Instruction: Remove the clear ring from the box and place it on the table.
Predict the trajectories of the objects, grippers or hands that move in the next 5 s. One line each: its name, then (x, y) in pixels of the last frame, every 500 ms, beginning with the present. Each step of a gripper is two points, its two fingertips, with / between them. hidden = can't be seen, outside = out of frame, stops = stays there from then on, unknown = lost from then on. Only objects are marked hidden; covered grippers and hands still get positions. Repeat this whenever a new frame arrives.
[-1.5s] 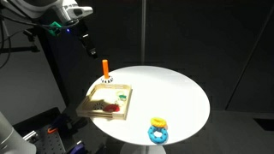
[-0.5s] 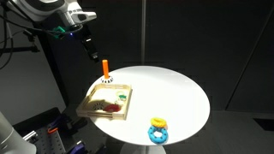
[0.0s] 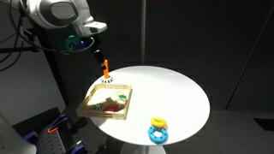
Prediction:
gripper: (104, 70)/(101, 64) (108, 79)/(105, 72) (112, 87)/(108, 79) (112, 88)/(108, 81) (112, 93)/(111, 86) (113, 100)/(113, 92) (117, 103)/(117, 96) (120, 103)/(120, 97) (123, 103)/(123, 97) (124, 102)/(124, 96) (125, 100)/(125, 94)

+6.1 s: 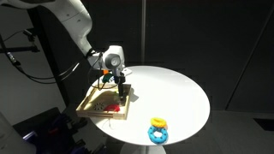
clear ring: (120, 102) (121, 101) (121, 101) (121, 101) (122, 102) (122, 102) (122, 102) (124, 99) (126, 97) (130, 97) (136, 100)
gripper: (122, 101)/(122, 95) (123, 100)/(123, 97) (123, 97)/(123, 97) (123, 99)/(123, 96) (122, 101)/(123, 95) (122, 102)/(123, 96) (122, 104)/(123, 97) (122, 103)/(123, 100) (125, 99)/(125, 97) (132, 93)/(132, 91) (139, 97)/(139, 95)

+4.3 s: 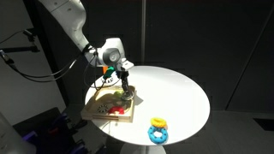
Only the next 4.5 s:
clear ring: (127, 96) (133, 98) (139, 102) (138, 109) (138, 114) (138, 118) (138, 121) stops
gripper: (128, 95)/(128, 93) (136, 94)/(136, 92) (140, 101)/(141, 99) (139, 109)/(140, 107) (140, 113)/(141, 111) (138, 114)/(139, 110) (137, 112)/(138, 106) (138, 102)/(139, 96) (132, 93)/(133, 86) (123, 89)/(122, 82)

